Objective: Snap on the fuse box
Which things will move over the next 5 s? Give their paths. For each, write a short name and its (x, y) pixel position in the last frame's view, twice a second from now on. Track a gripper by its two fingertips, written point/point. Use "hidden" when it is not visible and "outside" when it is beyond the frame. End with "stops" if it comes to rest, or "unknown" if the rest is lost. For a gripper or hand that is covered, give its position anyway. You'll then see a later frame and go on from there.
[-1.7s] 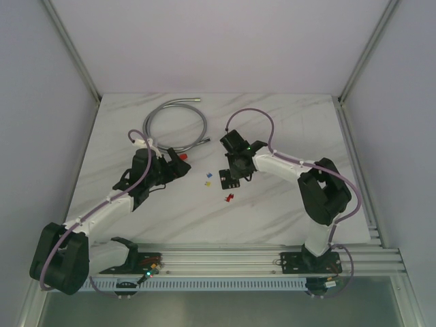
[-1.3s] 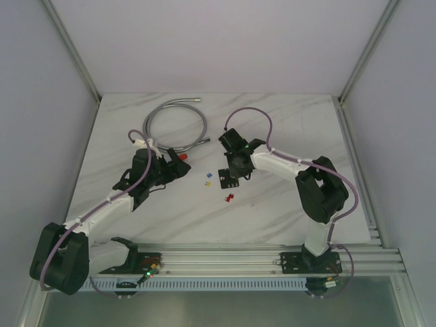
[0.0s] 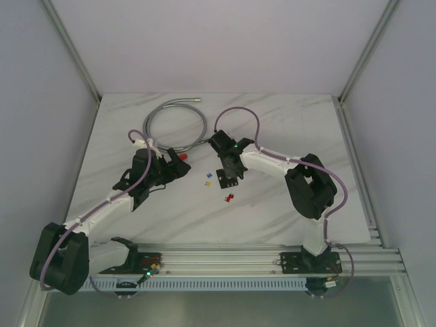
robot's right gripper: (235, 178)/(235, 178) (235, 176)/(235, 175) (230, 176)/(234, 175) (228, 196)/(234, 193) (228, 195)/(236, 193) (235, 197)/(242, 195) (233, 192)/(241, 188) (227, 192)/(233, 187) (230, 196)/(236, 192) stops

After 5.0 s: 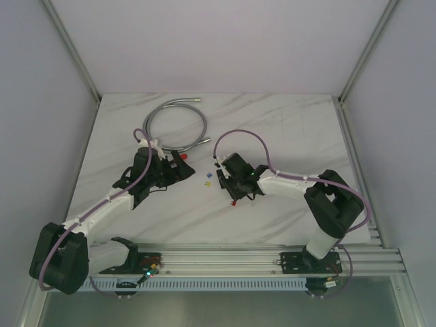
robot's left gripper: (177, 177)/(194, 171) (177, 177)/(194, 170) (179, 177)/(196, 171) (194, 176)/(206, 170) (208, 174)/(215, 170) (210, 174)/(215, 171) (212, 175)/(216, 172) (211, 175)/(214, 173) (213, 172)/(214, 172) (212, 169)/(212, 169) (202, 154)/(202, 154)
robot's right gripper: (232, 196)/(237, 192) (232, 196)/(236, 192) (234, 196)/(237, 193) (229, 189)/(232, 186) (218, 183)/(222, 180) (215, 180)/(218, 177) (213, 178)/(217, 175) (214, 176)/(217, 174) (212, 176)/(216, 173) (209, 173)/(215, 170) (211, 164)/(217, 163)

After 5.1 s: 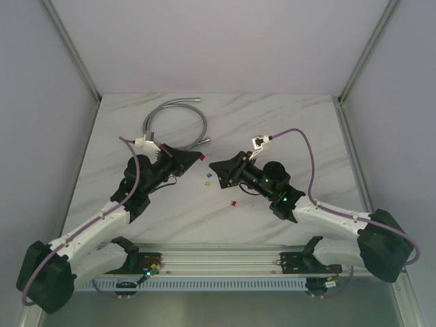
red blade fuse: (202, 157) (202, 156) (204, 157) (204, 157) (213, 160) hidden hidden (234, 171) stops
robot's left gripper: (201, 152)/(201, 152) (201, 151)/(201, 151) (203, 151)/(203, 151) (204, 151)/(204, 151) (193, 156)/(194, 151) (178, 167)/(190, 160) (170, 172)/(187, 165) (172, 175)/(190, 170) stops
robot's right gripper: (210, 164)/(216, 163) (206, 158)/(209, 157) (206, 155)/(207, 155) (206, 155)/(206, 155) (213, 158)/(214, 158) (225, 160)/(226, 160) (230, 167)/(231, 167) (227, 168)/(228, 167) stops

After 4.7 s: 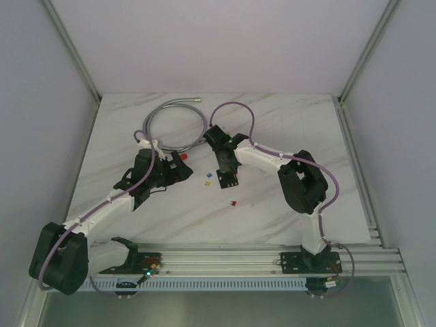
black fuse box: (228, 178) (228, 178) (228, 178) (228, 178) (227, 178) (228, 179) (231, 180) (232, 181) (232, 180) (234, 180) (236, 181)
red blade fuse: (234, 174) (234, 174) (234, 174) (234, 174) (234, 174) (235, 174) (237, 175) (239, 175) (239, 175) (241, 175) (243, 176)
robot's right gripper: (229, 170)/(230, 170) (228, 170)/(230, 169) (228, 171)/(231, 170) (228, 169)/(231, 169) (229, 170)/(230, 169) (229, 170)/(230, 170) (234, 172)/(235, 172) (234, 172)/(235, 171) (232, 172)/(233, 172) (237, 173)/(238, 172) (238, 173)/(239, 173)

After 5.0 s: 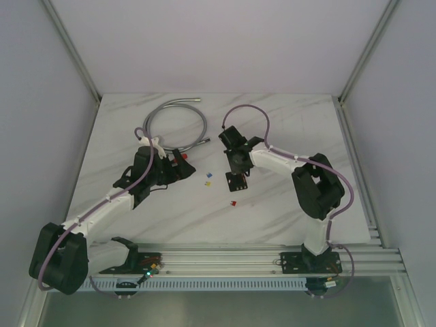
robot's right gripper: (238, 173)/(239, 173) (239, 174)/(240, 174) (237, 173)/(241, 172) (239, 173)/(241, 173) (241, 173)/(241, 173) (241, 173)/(241, 173) (236, 175)/(240, 174) (233, 202)/(242, 195) (230, 204)/(236, 196) (229, 206)/(233, 200) (231, 207)/(234, 202)

